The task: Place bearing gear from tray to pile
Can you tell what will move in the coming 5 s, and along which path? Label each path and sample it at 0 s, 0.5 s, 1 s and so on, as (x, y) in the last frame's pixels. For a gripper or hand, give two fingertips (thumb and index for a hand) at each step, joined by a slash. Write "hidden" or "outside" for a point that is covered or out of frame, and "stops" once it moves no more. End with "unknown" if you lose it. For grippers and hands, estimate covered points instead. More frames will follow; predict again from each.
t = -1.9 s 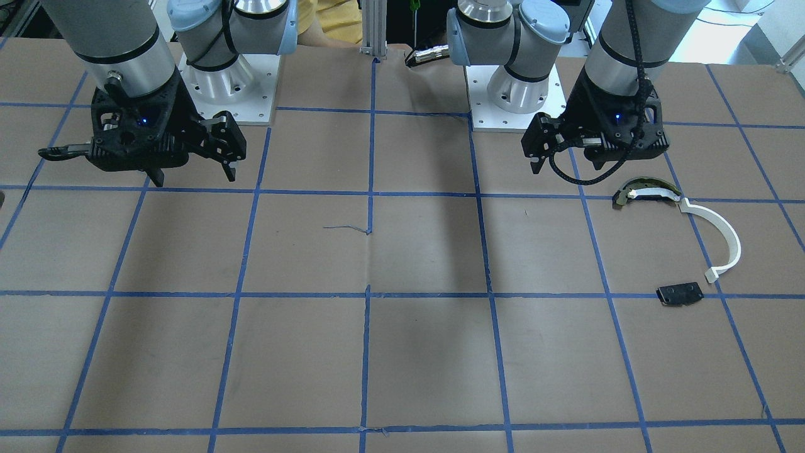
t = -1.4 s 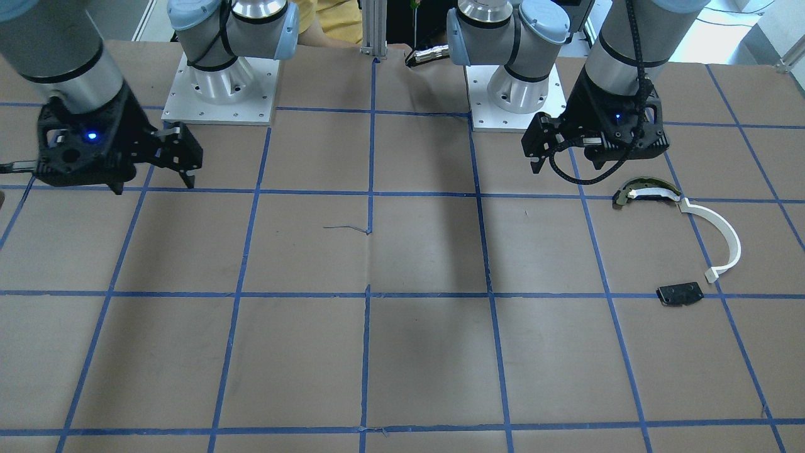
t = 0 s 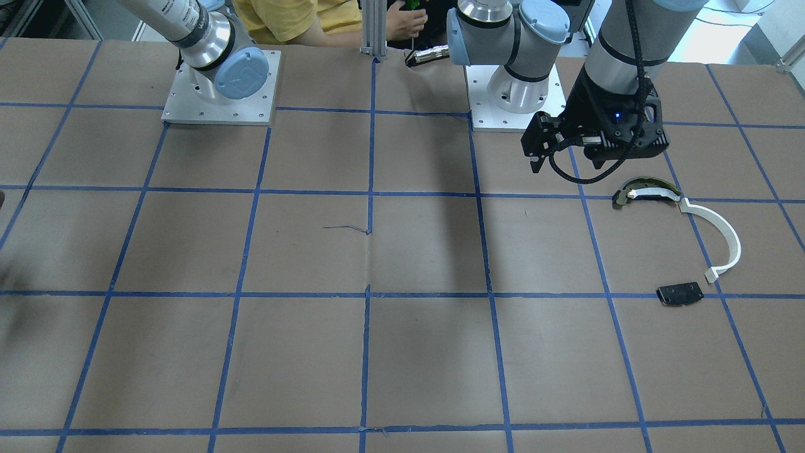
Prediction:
human hand on the right: (413, 8)/(425, 15) (412, 5)/(423, 12) (411, 2)/(421, 8) outside outside outside outside (407, 35)/(407, 46) stops
robot's left gripper: (591, 166)/(535, 170) (591, 166)/(535, 169) (591, 166)/(535, 170) (592, 166)/(536, 170) (591, 166)/(536, 170) (591, 167)/(535, 170) (592, 167)/(536, 170) (592, 167)/(537, 170) (593, 167)/(537, 171) (595, 170)/(539, 174) (582, 197)/(529, 202)
robot's right gripper: outside outside outside outside outside outside outside (92, 277)/(77, 282) (311, 253)/(299, 253) (386, 241)/(375, 240) (376, 258)/(342, 261)

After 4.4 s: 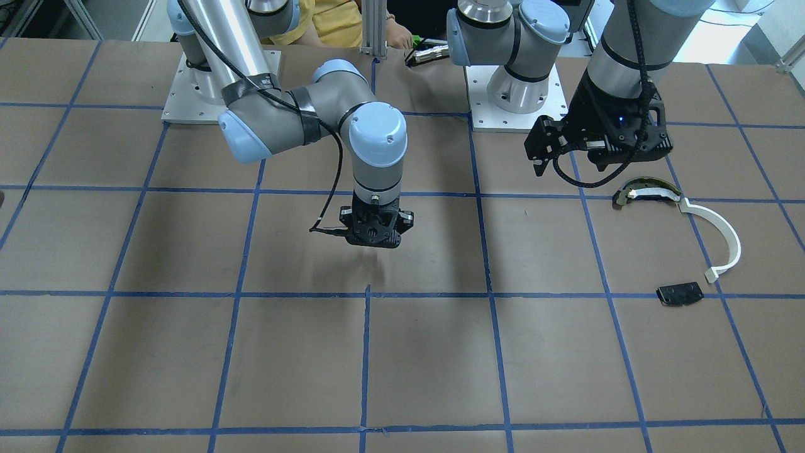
human hand on the right: (407, 35)/(410, 47) (404, 31)/(406, 43) (401, 28)/(403, 40) (398, 24)/(399, 37) (400, 19)/(402, 31) (401, 16)/(405, 28) outside outside outside outside outside
robot's left gripper: (595, 168)/(539, 173) (590, 188)/(536, 195) (529, 229)/(478, 227) (457, 248)/(409, 241) (424, 260)/(381, 250) (410, 262)/(369, 251) (405, 260)/(369, 249) (404, 258)/(375, 250) (397, 255)/(383, 251) (408, 257)/(397, 255) (502, 275)/(489, 273)
robot's right gripper: (380, 240)/(369, 239) (391, 252)/(364, 253) (232, 263)/(178, 266) (22, 234)/outside outside outside outside outside outside outside outside

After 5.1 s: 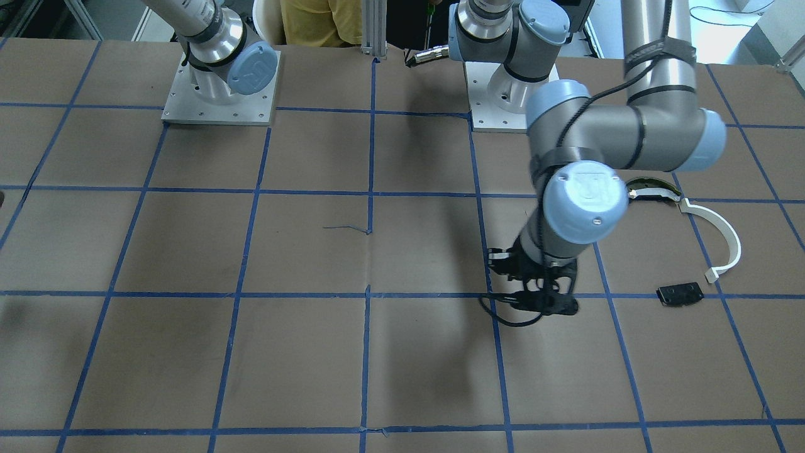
robot's left gripper: (519, 276)/(506, 275) (631, 275)/(618, 274) (681, 248)/(670, 247) (701, 235)/(691, 235) (686, 241)/(676, 241) (680, 246)/(670, 245) (697, 248)/(664, 245) (684, 271)/(637, 268) (547, 278)/(499, 278) (469, 266)/(424, 265) (452, 264)/(409, 262)
robot's right gripper: outside (113, 267)/(99, 267) (352, 258)/(340, 257) (420, 256)/(409, 255) (385, 258)/(343, 257) (261, 205)/(200, 205) (242, 142)/(179, 148) (233, 138)/(167, 146) (224, 168)/(154, 175) (217, 165)/(148, 170) (217, 164)/(148, 170)

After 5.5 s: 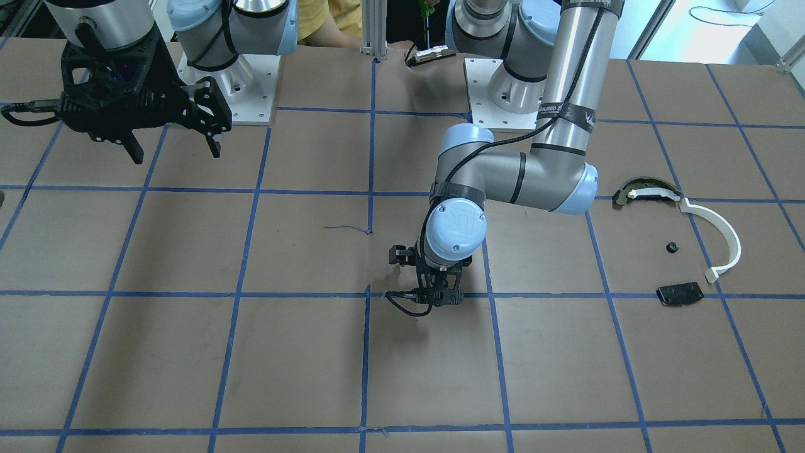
robot's left gripper: (446, 262)/(404, 261) (442, 261)/(407, 260) (440, 258)/(407, 257) (430, 256)/(418, 256) (462, 262)/(450, 262) (599, 259)/(588, 259) (668, 247)/(657, 247) stops

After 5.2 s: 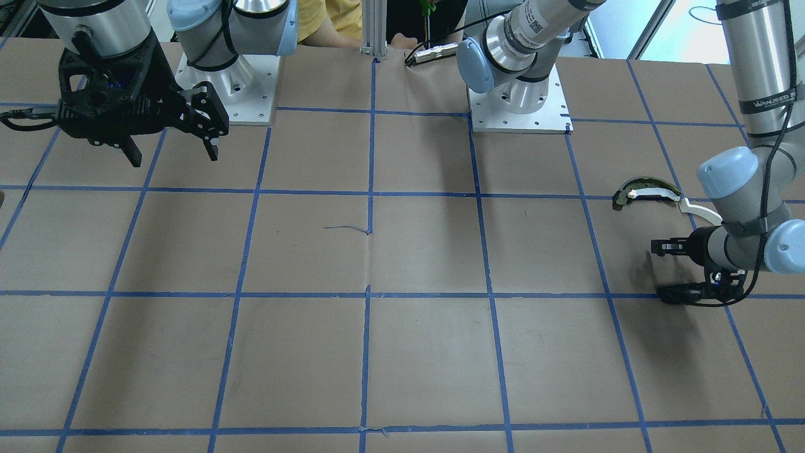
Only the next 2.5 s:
robot's left gripper: (675, 246)/(653, 246) (695, 251)/(656, 254) (680, 246)/(628, 246) (628, 194)/(568, 193) (598, 174)/(539, 171) (588, 160)/(530, 155)

